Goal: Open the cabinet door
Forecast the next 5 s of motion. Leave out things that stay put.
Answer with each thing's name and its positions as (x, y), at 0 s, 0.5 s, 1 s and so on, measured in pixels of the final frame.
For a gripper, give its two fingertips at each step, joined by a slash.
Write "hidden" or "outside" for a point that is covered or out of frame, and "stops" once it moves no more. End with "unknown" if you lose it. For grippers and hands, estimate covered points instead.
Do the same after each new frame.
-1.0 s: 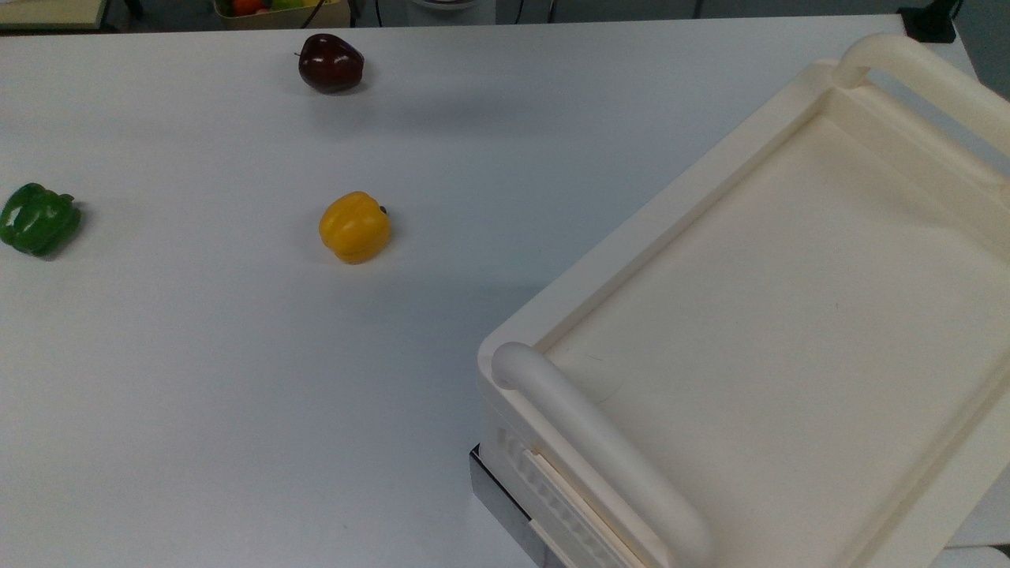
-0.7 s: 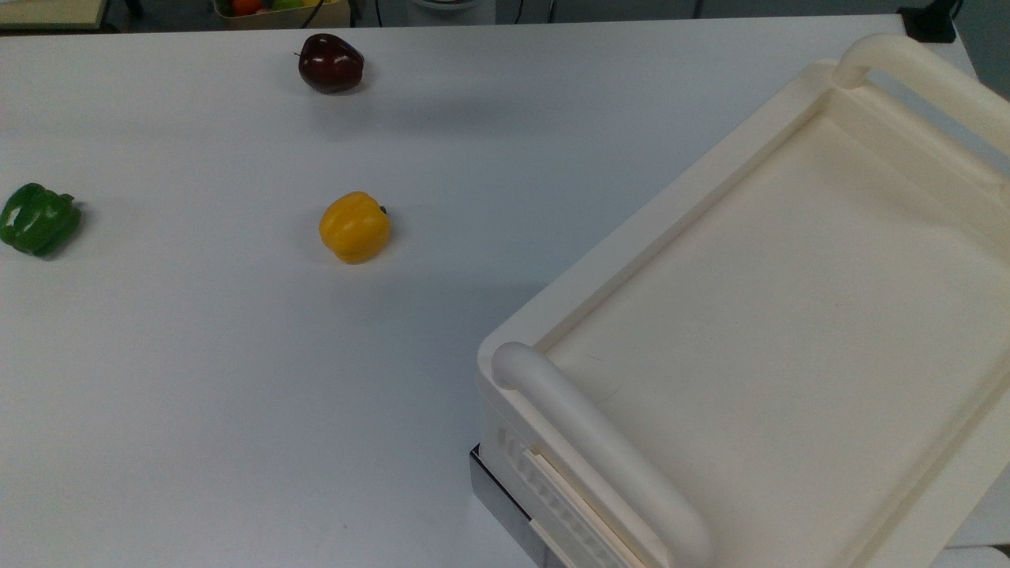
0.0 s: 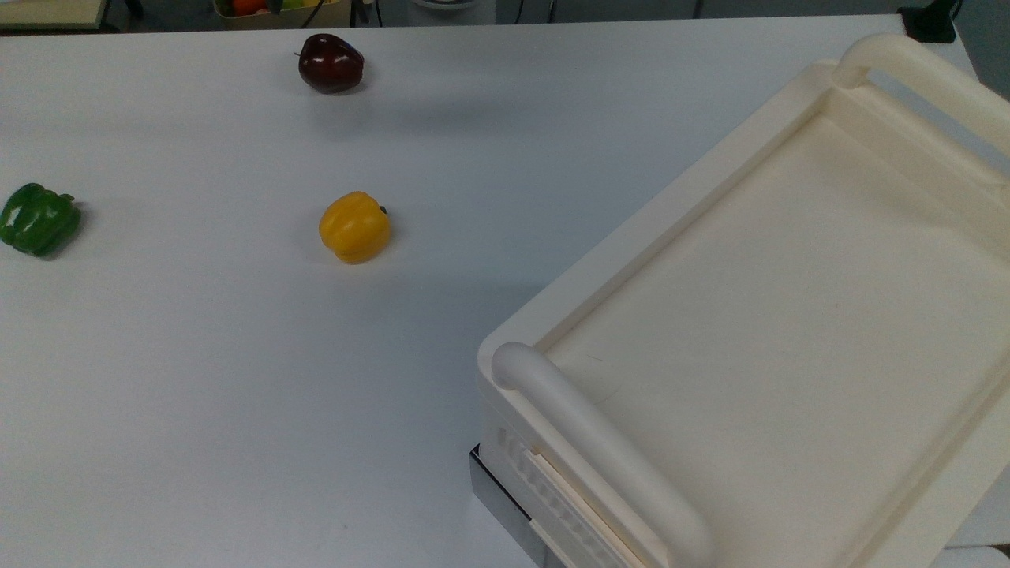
cream cabinet door with copper handle: hidden hidden hidden hidden hidden hidden hidden hidden (601, 226) (531, 214) (445, 219)
gripper: (283, 6)/(365, 14) (337, 44)/(421, 29) (459, 110)/(546, 77) (578, 148)/(666, 108) (636, 197)/(706, 164) (673, 209)/(724, 184) (711, 200)/(723, 194) (710, 199)/(722, 192) (659, 166)/(671, 160) (456, 115)/(496, 102) (318, 64)/(406, 65)

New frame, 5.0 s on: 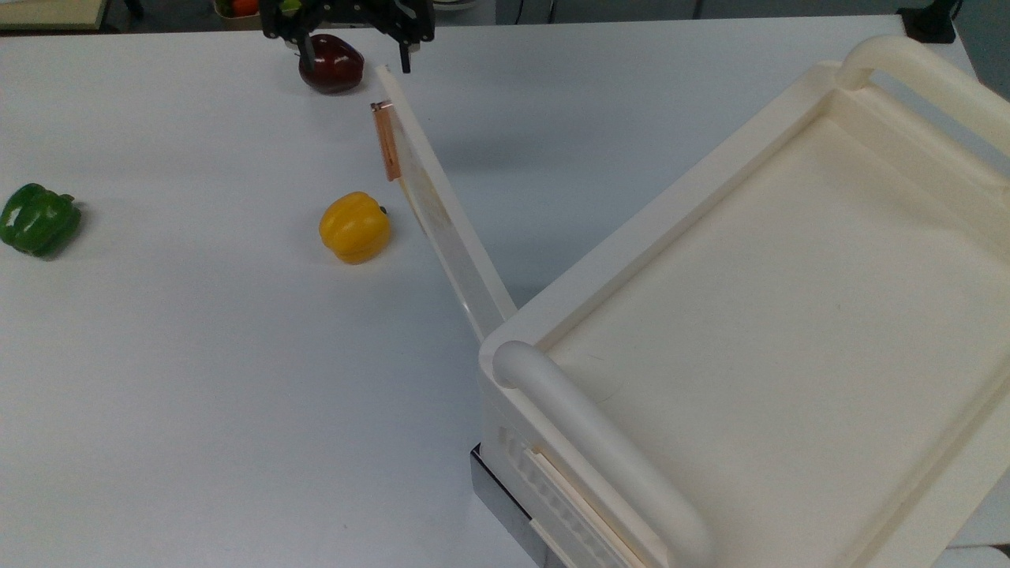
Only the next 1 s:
cream cabinet door with copper handle: (445, 219) (399, 243) (378, 258)
gripper: (318, 64)/(406, 65) (306, 33)/(393, 41) (306, 32)/(391, 41)

